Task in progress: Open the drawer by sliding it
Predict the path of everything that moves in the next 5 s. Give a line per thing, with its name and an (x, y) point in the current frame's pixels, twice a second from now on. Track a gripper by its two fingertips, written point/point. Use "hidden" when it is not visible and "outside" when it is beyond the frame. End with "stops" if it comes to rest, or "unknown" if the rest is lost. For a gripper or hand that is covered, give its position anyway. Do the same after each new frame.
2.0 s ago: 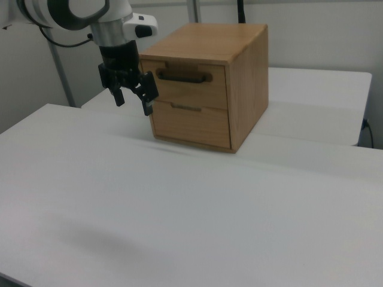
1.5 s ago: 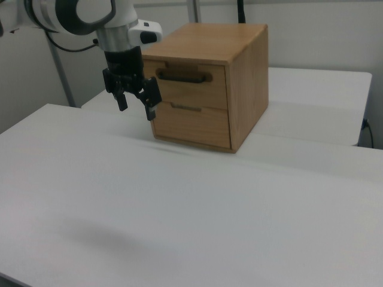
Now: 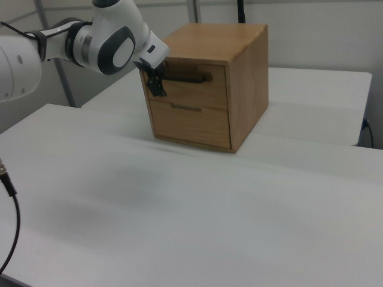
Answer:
gripper: (164, 95)/(163, 71) (171, 92)/(171, 71) (174, 83)/(175, 75) (179, 83)/(179, 82) (183, 87)/(183, 86) (183, 91)/(183, 84) (182, 82)/(181, 72) (183, 89)/(182, 79) (186, 94)/(185, 84) (186, 95)/(186, 84) (187, 102)/(187, 83)

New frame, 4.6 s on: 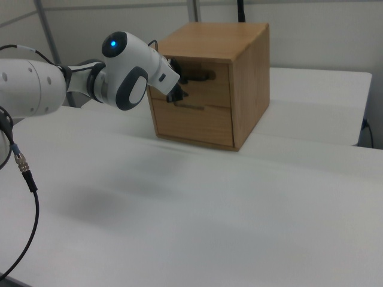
wooden drawer with black handle: (189, 83) (189, 82) (190, 82) (190, 82) (190, 82) (190, 83) (189, 83) (189, 84) (189, 85) (184, 91) (178, 98)
gripper: (186, 95)/(185, 83) (187, 103)/(187, 82) (177, 75)/(174, 52) (182, 79)/(180, 60) (189, 81)/(187, 67) (187, 82)/(186, 73) (185, 76)/(185, 75) (187, 91)/(184, 76) (186, 85)/(185, 79) (185, 87)/(184, 81) (171, 100)/(170, 94)

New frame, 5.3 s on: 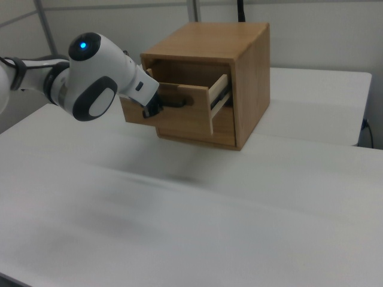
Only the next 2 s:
gripper: (161, 109)/(160, 103) (154, 117)/(153, 110) (142, 127)/(137, 102) (132, 121)/(113, 107) (127, 125)/(101, 123)

